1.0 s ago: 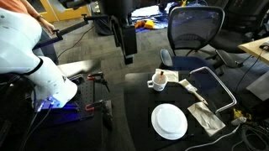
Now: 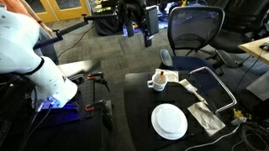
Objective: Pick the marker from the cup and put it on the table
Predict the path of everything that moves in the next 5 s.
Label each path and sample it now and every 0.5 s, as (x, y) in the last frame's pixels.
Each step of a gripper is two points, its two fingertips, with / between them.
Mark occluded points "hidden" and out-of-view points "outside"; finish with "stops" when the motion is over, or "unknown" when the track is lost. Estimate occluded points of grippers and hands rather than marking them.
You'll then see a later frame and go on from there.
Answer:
gripper: (150, 45)/(133, 36) (170, 53)/(150, 48) (163, 62)/(145, 57) (163, 61)/(145, 56) (162, 70)/(146, 65) (165, 78)/(150, 73) (167, 79)/(153, 74) (167, 78)/(156, 75) (166, 79)/(158, 77) (164, 80)/(158, 78) (164, 80)/(158, 78)

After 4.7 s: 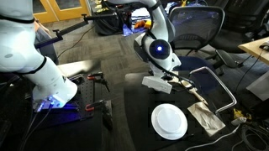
gripper: (164, 80)/(157, 78) (164, 79)/(158, 78) (161, 77)/(160, 77) (163, 79)/(161, 78) (162, 72)/(160, 71) (155, 65)/(153, 64) (151, 75)/(149, 75) (144, 92)/(143, 91) (143, 101)/(142, 100) (144, 107)/(140, 103) (150, 107)/(140, 97)

